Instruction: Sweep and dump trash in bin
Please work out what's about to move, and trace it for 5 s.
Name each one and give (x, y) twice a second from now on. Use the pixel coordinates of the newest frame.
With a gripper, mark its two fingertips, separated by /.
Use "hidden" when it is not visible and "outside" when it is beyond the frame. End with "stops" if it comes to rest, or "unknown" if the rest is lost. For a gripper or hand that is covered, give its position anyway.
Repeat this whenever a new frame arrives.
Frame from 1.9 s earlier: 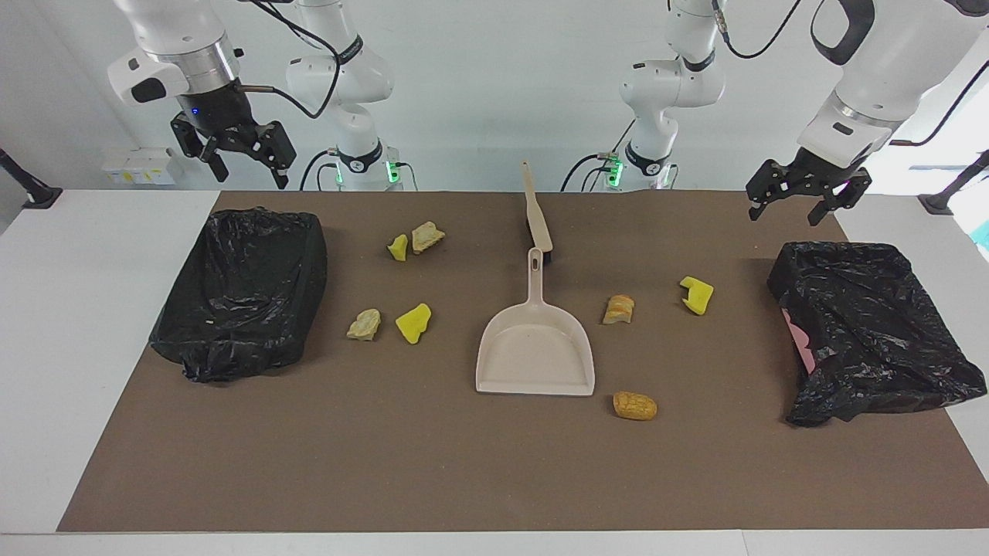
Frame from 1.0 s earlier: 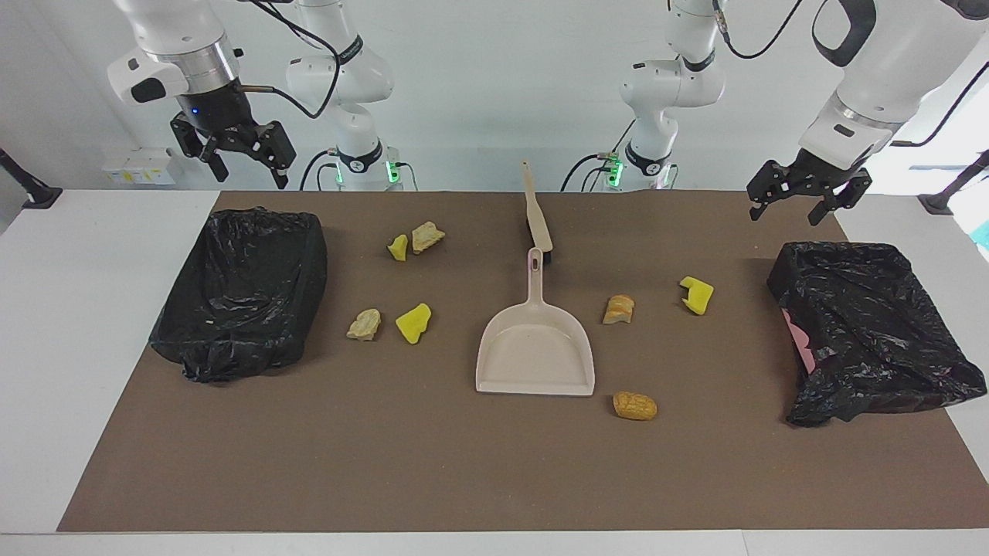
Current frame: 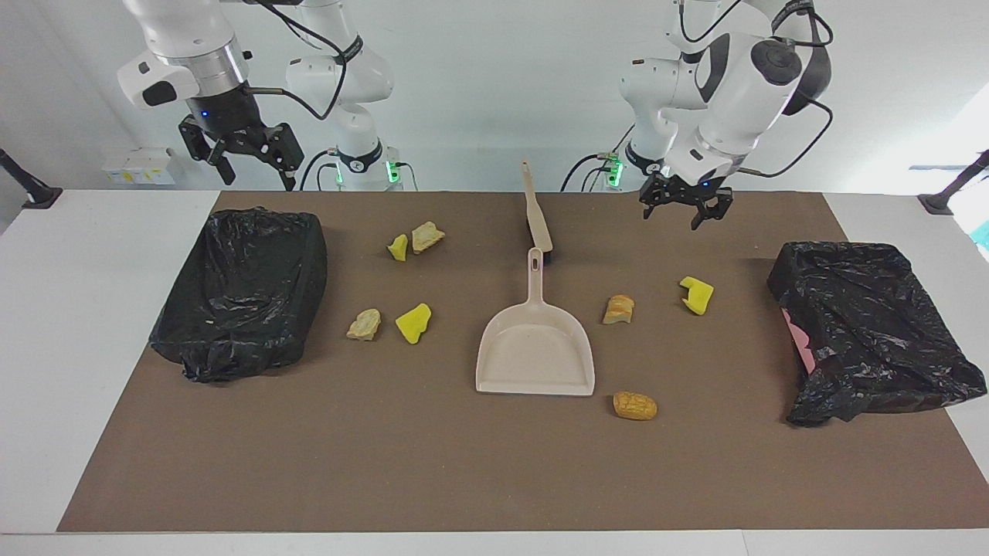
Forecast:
beige dustpan: (535, 337) (535, 337) (535, 337) (535, 337) (535, 337) (535, 337) (542, 337) (537, 340) (523, 345) (510, 341) (504, 338)
beige hand brush: (538, 218) (538, 218) (538, 218) (538, 218) hidden hidden (579, 232) (637, 253) (703, 266) (717, 272) (674, 281)
notched yellow sponge piece: (697, 293) (697, 293) (697, 293) (697, 293) (697, 293) (697, 293) (697, 293) (697, 293) (697, 293) (695, 295) (667, 306)
robot's left gripper: (644, 216)/(688, 226) (569, 199)/(610, 205) (524, 189)/(560, 193) (511, 186)/(546, 189) (518, 194)/(536, 196) (528, 200)/(538, 200) (562, 205)/(572, 204) (607, 223)/(617, 219) (679, 239)/(689, 235) (697, 244)/(707, 242) (648, 257)/(658, 253)
robot's right gripper: (236, 183)/(292, 189) (312, 229)/(366, 234) (410, 256)/(461, 260) (488, 277)/(534, 281) (520, 284)/(562, 285) (516, 283)/(546, 284) (521, 283)/(535, 281) (508, 282)/(521, 278) (468, 299)/(479, 290) (446, 317)/(452, 305) (443, 323)/(447, 310)

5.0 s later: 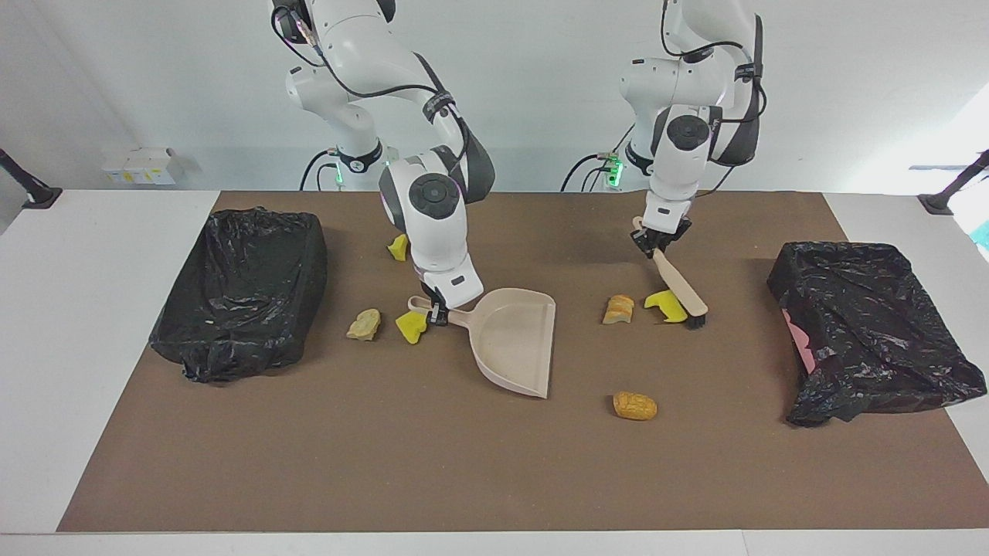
beige dustpan: (504, 338) (507, 329) (516, 317) (516, 317) (516, 317) (516, 317) (516, 317) (516, 317) (516, 317) (514, 318) (495, 313)
beige hand brush: (675, 281) (619, 296) (562, 310) (565, 316) (640, 361) (657, 386) (653, 395) (624, 353) (577, 310) (600, 312) (611, 301)
notched yellow sponge piece: (668, 306) (606, 324) (539, 333) (527, 335) (527, 335) (527, 335) (527, 335) (527, 335) (520, 332) (519, 332) (498, 327)
torn croissant piece: (618, 310) (572, 312) (530, 300) (523, 297) (522, 297) (522, 297) (522, 297) (522, 297) (521, 295) (519, 296) (501, 291)
golden bread roll: (634, 405) (634, 405) (634, 405) (634, 405) (634, 405) (634, 405) (621, 400) (590, 360) (547, 314) (540, 310) (524, 305)
robot's left gripper: (649, 257)/(659, 253) (595, 269)/(605, 266) (543, 278)/(554, 277) (544, 281)/(555, 280) (621, 319)/(633, 318) (678, 353)/(691, 354) (668, 354)/(680, 360) (649, 319)/(659, 326) (599, 275)/(608, 282) (611, 275)/(622, 279) (605, 261)/(617, 261)
robot's right gripper: (443, 323)/(447, 310) (448, 321)/(451, 308) (461, 314)/(462, 301) (462, 314)/(462, 301) (462, 314)/(462, 301) (461, 314)/(462, 301) (461, 314)/(462, 301) (461, 314)/(462, 301) (461, 314)/(462, 301) (459, 315)/(460, 302) (435, 308)/(437, 295)

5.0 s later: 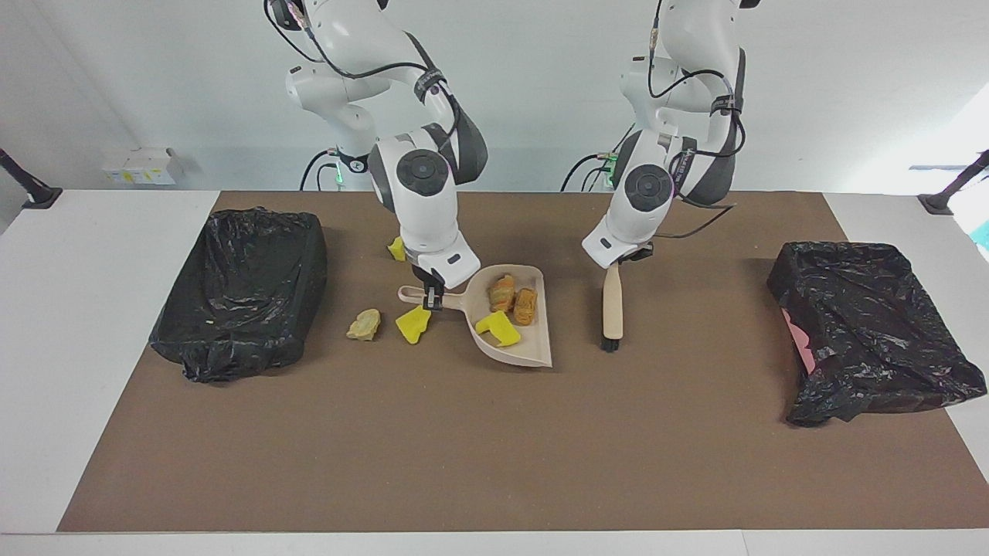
beige dustpan: (496, 314) (401, 266) (298, 231) (222, 239) (204, 241) (188, 238) (185, 222) (189, 212) (191, 210) (226, 229) (289, 259)
beige hand brush: (612, 301) (572, 269) (552, 240) stops
notched yellow sponge piece: (499, 327) (401, 282) (298, 246) (221, 254) (220, 259) (218, 259) (221, 249) (228, 275) (228, 296) stops
torn croissant piece: (502, 292) (414, 243) (316, 208) (244, 222) (234, 227) (249, 237) (271, 243) (272, 242) (272, 242) hidden (272, 242)
golden bread roll: (525, 306) (434, 257) (332, 222) (259, 237) (273, 247) (284, 253) (285, 254) (286, 255) (286, 255) hidden hidden
robot's left gripper: (606, 261)/(617, 262) (560, 240)/(570, 239) (539, 214)/(549, 213) (533, 212)/(553, 210) (544, 243)/(580, 237) (592, 288)/(631, 284) (677, 298)/(720, 297) (724, 264)/(774, 264) (750, 237)/(801, 236) (750, 221)/(802, 220) (750, 218)/(801, 217)
robot's right gripper: (436, 308)/(437, 295) (337, 263)/(341, 249) (228, 227)/(232, 214) (147, 226)/(153, 213) (136, 231)/(139, 218) (119, 216)/(122, 202) (125, 190)/(128, 176) (133, 171)/(139, 158) (141, 168)/(147, 155) (152, 178)/(160, 166) (229, 199)/(243, 191)

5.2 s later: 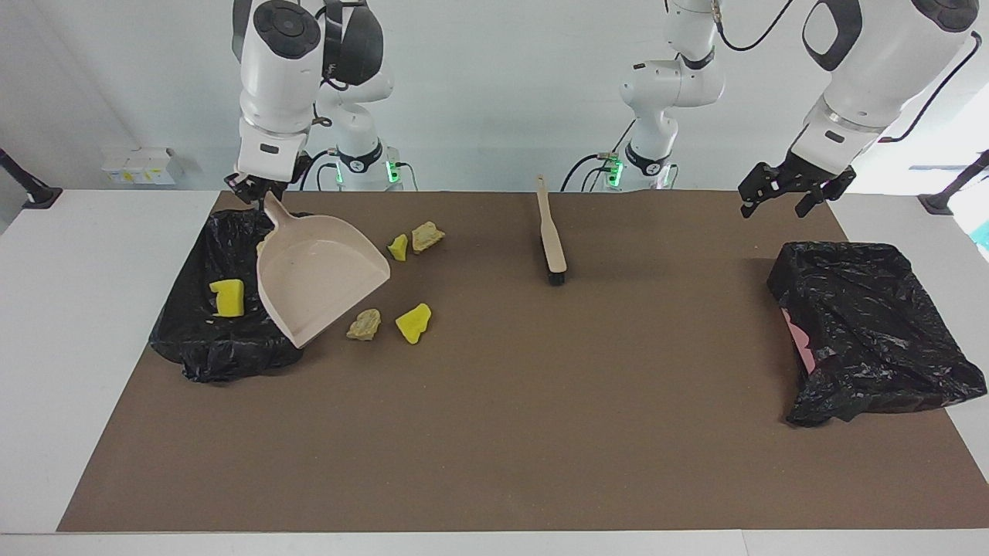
beige dustpan: (317, 272) (391, 313) (457, 348) (515, 364) (554, 368) (573, 370) stops
robot's left gripper: (748, 213)/(799, 212) (747, 211)/(798, 210) (747, 211)/(797, 209) (745, 210)/(796, 209) (743, 210)/(793, 209) (743, 209)/(793, 208) (742, 209)/(792, 208) (743, 208)/(792, 207) (742, 208)/(792, 207) (742, 214)/(792, 213) (725, 232)/(776, 233)
robot's right gripper: (260, 206)/(275, 199) (355, 244)/(372, 240) (441, 277)/(458, 276) (517, 296)/(532, 297) (545, 303)/(560, 303) (552, 307)/(567, 305) (549, 308)/(571, 305) (544, 249)/(586, 243) (530, 184)/(569, 176) (527, 191)/(563, 184) (529, 201)/(556, 195)

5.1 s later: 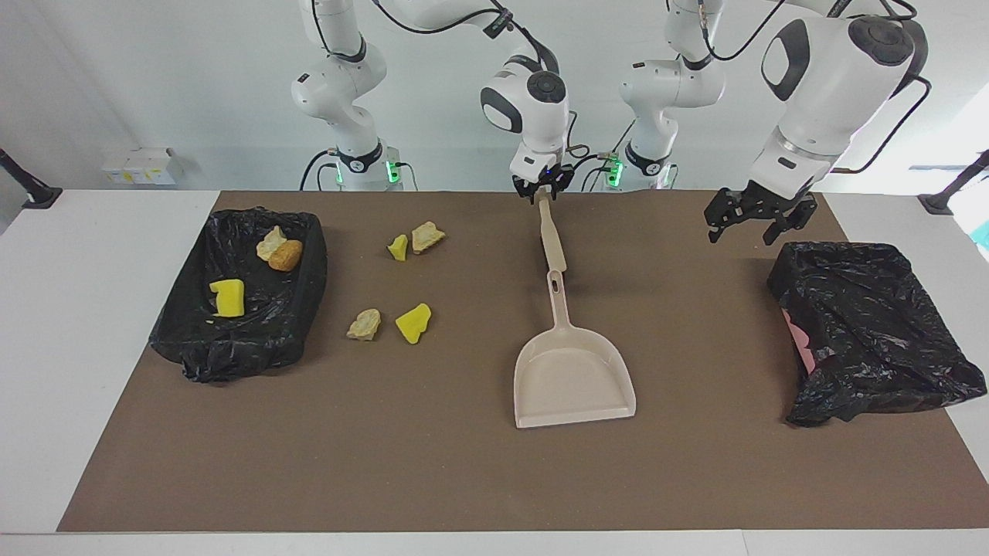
beige dustpan: (572, 369) (572, 369) (572, 369) (572, 369) (571, 368) (569, 366) (576, 366) (613, 370) (636, 343) (638, 318) (621, 301)
beige hand brush: (550, 236) (551, 236) (546, 228) (511, 213) (446, 205) (398, 206) (382, 202) (390, 209) (409, 217) (425, 230) (452, 252)
small yellow-green sponge piece: (397, 247) (397, 247) (397, 247) (397, 247) (397, 247) (397, 247) (397, 247) (397, 247) (410, 251) (424, 264) (451, 286)
crusty bread chunk: (427, 236) (427, 236) (427, 236) (427, 236) (427, 236) (427, 236) (427, 236) (427, 236) (429, 236) (442, 244) (472, 259)
robot's left gripper: (716, 239)/(766, 241) (678, 268)/(728, 271) (599, 319)/(644, 318) (554, 312)/(597, 312) (546, 307)/(584, 307) (556, 303)/(572, 304) (562, 304)/(577, 304) (608, 301)/(624, 303) (671, 271)/(687, 278) (699, 269)/(710, 280) (692, 271)/(698, 284)
robot's right gripper: (533, 202)/(554, 198) (538, 202)/(550, 199) (535, 198)/(545, 196) (504, 168)/(514, 168) (447, 162)/(457, 164) (408, 163)/(418, 167) (394, 158)/(404, 162) (401, 166)/(411, 170) (419, 176)/(429, 179) (436, 188)/(445, 191) (464, 216)/(474, 219)

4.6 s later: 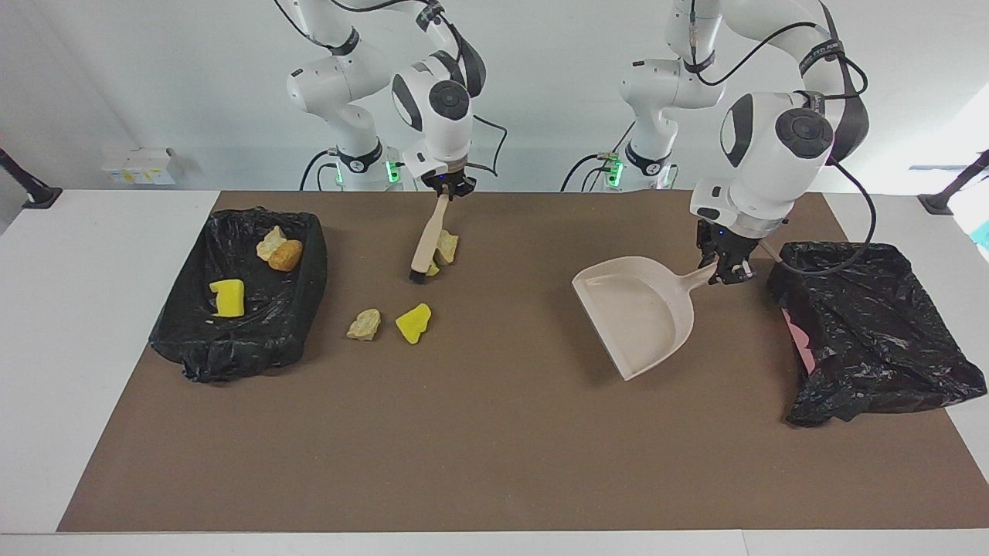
beige dustpan: (638, 312) (615, 297) (590, 291) (575, 289) stops
beige hand brush: (430, 233) (460, 259) (484, 263) (512, 261) (537, 260) (526, 269) (463, 286) (379, 305) (350, 312) (381, 310) (437, 301)
small yellow-green sponge piece: (428, 267) (459, 293) (487, 299) (521, 299) (548, 298) stops
crusty bread chunk: (445, 246) (482, 264) (502, 266) (527, 266) (550, 267) stops
pale bread chunk: (363, 324) (363, 324) (363, 324) (363, 324) (363, 324) (363, 324) (363, 324) (364, 324) (367, 323) (390, 315) (445, 307)
heart-shaped yellow sponge piece: (413, 323) (413, 323) (413, 323) (413, 323) (413, 323) (413, 323) (413, 323) (413, 323) (413, 323) (422, 323) (468, 321)
robot's left gripper: (705, 269)/(714, 282) (682, 273)/(687, 286) (654, 271)/(657, 283) (630, 270)/(633, 281) stops
robot's right gripper: (442, 195)/(451, 198) (473, 221)/(483, 224) (492, 226)/(502, 229) (513, 226)/(523, 226) (537, 219)/(548, 218) (512, 235)/(523, 234) (461, 241)/(472, 242) (369, 261)/(381, 263) (346, 263)/(357, 265) (377, 262)/(388, 263) (435, 254)/(446, 254)

